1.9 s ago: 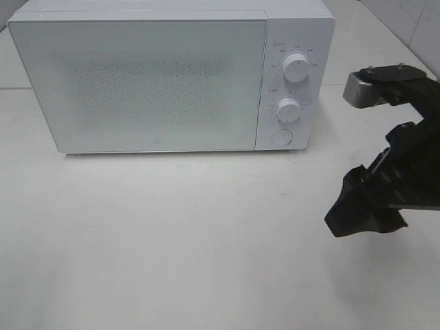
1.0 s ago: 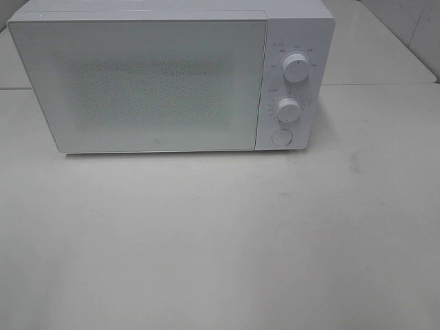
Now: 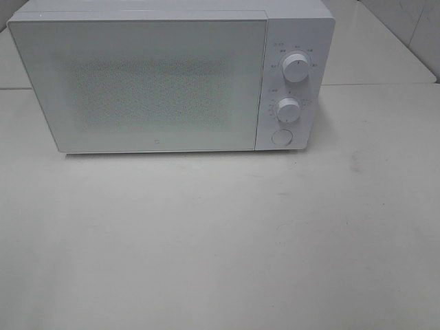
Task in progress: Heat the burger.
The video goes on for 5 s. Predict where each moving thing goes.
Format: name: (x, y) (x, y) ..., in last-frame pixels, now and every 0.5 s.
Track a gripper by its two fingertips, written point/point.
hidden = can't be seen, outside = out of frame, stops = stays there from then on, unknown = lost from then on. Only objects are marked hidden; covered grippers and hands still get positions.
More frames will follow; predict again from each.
black robot gripper: outside outside outside outside outside outside (358, 85)/(361, 90) (323, 120)/(327, 125) (317, 130)/(321, 135) (319, 140)/(322, 146) (325, 160)/(328, 167)

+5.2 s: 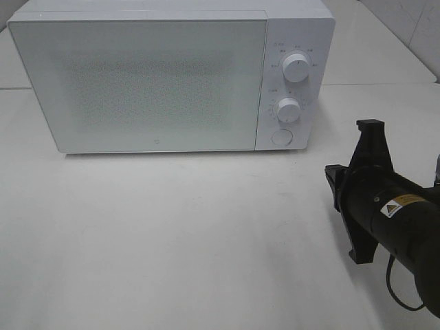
white microwave door: (146, 85) (146, 85) (146, 85) (146, 85) (146, 85) (146, 85) (146, 85) (141, 99) (109, 130) (88, 150) (84, 154)
black robot gripper: (328, 168)/(330, 175) (308, 153)/(309, 160) (290, 140)/(291, 147) (282, 134)/(283, 141) (279, 132)/(280, 139) (278, 135)/(279, 141) (279, 134)/(280, 140) (279, 134)/(279, 140) (278, 134)/(279, 140) (278, 132)/(278, 139) (277, 137)/(276, 144)

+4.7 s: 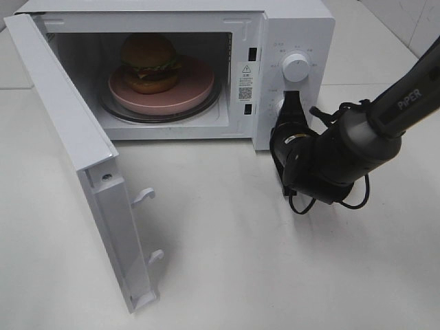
black robot gripper: (277, 131)/(278, 138) (276, 142)/(275, 148) (275, 152)/(273, 158) (274, 162)/(271, 168) (259, 188)/(264, 200) (284, 192)/(295, 205) (297, 169)/(305, 180) (310, 171)/(313, 177) (305, 172)/(308, 178) (295, 154)/(297, 160) (268, 140)/(271, 146)

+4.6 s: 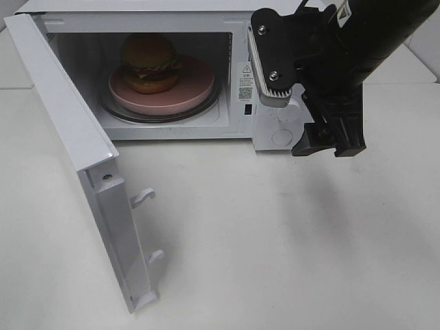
burger: (150, 64) (150, 64) (150, 64) (150, 64) (150, 64) (150, 64) (150, 64) (152, 64) (156, 64) stops
black robot gripper: (293, 150)/(295, 155) (261, 138)/(264, 143) (230, 131)/(233, 136) (206, 135)/(207, 143) (186, 133)/(188, 142) (173, 124)/(174, 135) (173, 116)/(174, 130) (173, 112)/(175, 125) (174, 112)/(175, 123) stops

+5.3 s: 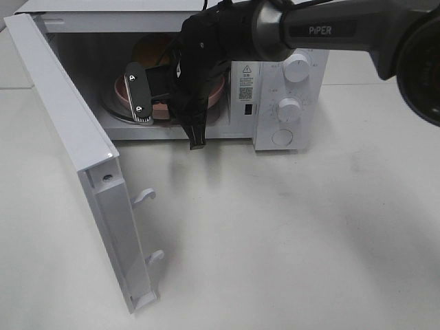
pink plate: (170, 89) (168, 84) (164, 92) (181, 102) (203, 112) (229, 124) (270, 144) (325, 167) (373, 168) (415, 155) (439, 143)
burger: (159, 65) (158, 56) (152, 66) (169, 72) (191, 77) (216, 84) (248, 99) (294, 115) (340, 113) (390, 102) (439, 96)
black robot gripper: (177, 113)/(178, 122) (181, 109)/(181, 118) (193, 122)/(194, 130) (216, 135)/(217, 143) (240, 149)/(242, 158) (267, 165)/(270, 176) (305, 194)/(311, 209) (361, 224)/(369, 241) (405, 227)/(413, 245) (430, 215)/(437, 234) outside

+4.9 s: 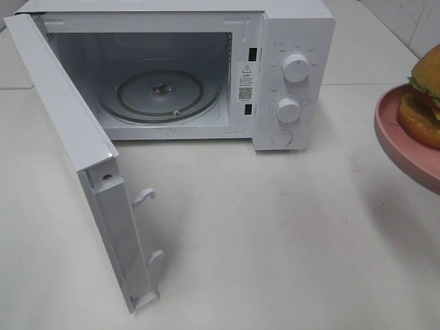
pink plate: (439, 143) hidden hidden hidden hidden hidden (439, 265) (439, 257) (439, 247) stops
black robot gripper: outside outside outside outside (439, 237)/(439, 251) (437, 241)/(439, 254) (426, 263)/(428, 275) (418, 263)/(416, 279) (413, 244)/(413, 263) outside outside

